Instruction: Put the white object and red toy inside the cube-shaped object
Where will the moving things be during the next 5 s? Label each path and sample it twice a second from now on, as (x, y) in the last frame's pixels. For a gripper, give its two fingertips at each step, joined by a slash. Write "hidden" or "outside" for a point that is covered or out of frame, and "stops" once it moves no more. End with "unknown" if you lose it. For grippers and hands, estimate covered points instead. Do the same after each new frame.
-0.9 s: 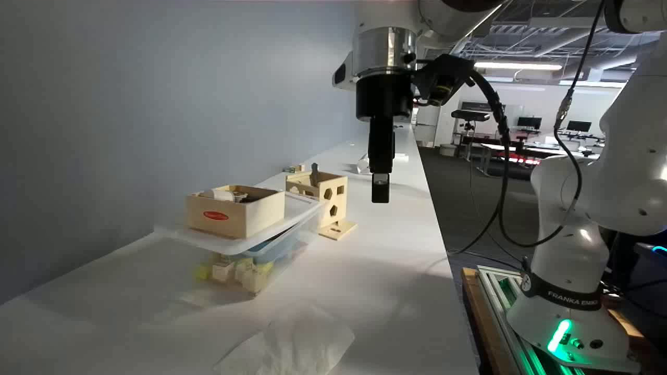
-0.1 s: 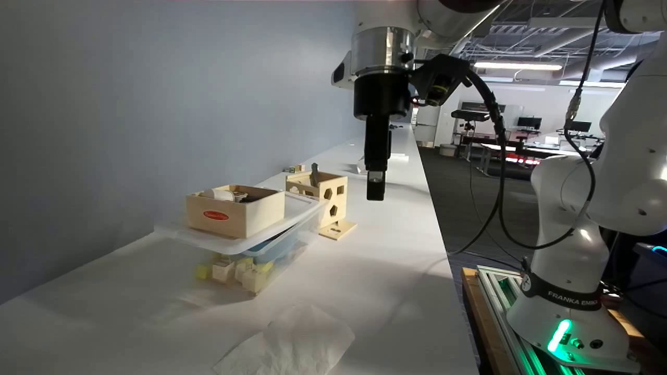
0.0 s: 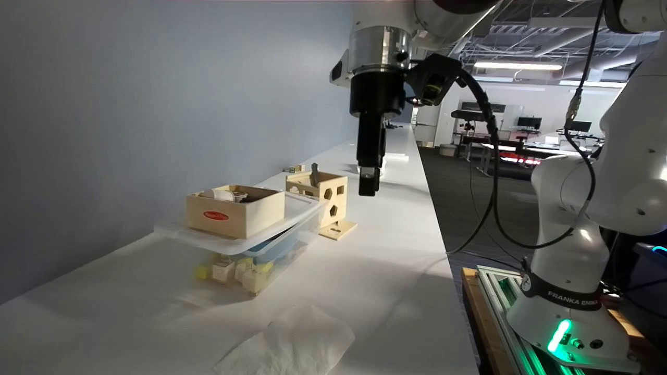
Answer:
small white cup: (220, 198) (220, 198) (220, 198) (220, 198) (220, 198) (220, 198) (220, 198) (220, 198) (219, 198) (217, 194) (238, 175)
gripper: (371, 190)/(365, 195) (323, 153)/(300, 145) (280, 143)/(245, 133) (264, 148)/(228, 144) (239, 160)/(201, 153) (223, 186)/(185, 182) (228, 186)/(191, 181) (225, 190)/(192, 186) (227, 196)/(197, 193) (223, 200)/(204, 199) (237, 164)/(219, 158)

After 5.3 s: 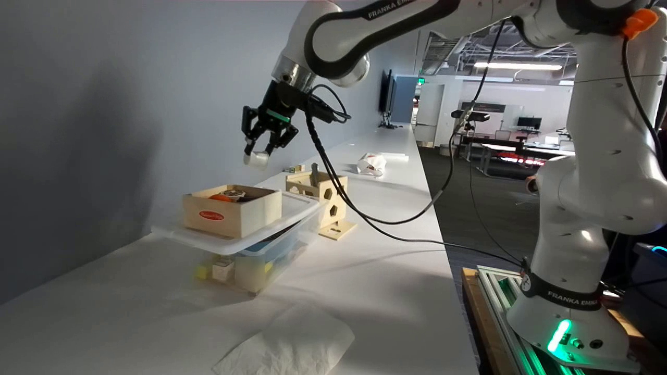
small white cup: (257, 159) (295, 174) (318, 180) hidden hidden hidden hidden hidden hidden hidden hidden
gripper: (264, 158)/(248, 153) (301, 171)/(287, 168) (325, 177)/(311, 175) (329, 169)/(303, 163) (301, 141)/(267, 128) (264, 147)/(224, 128) (258, 176)/(215, 159) (255, 174)/(212, 158) (249, 183)/(207, 170) (245, 192)/(205, 183) (240, 202)/(204, 198)

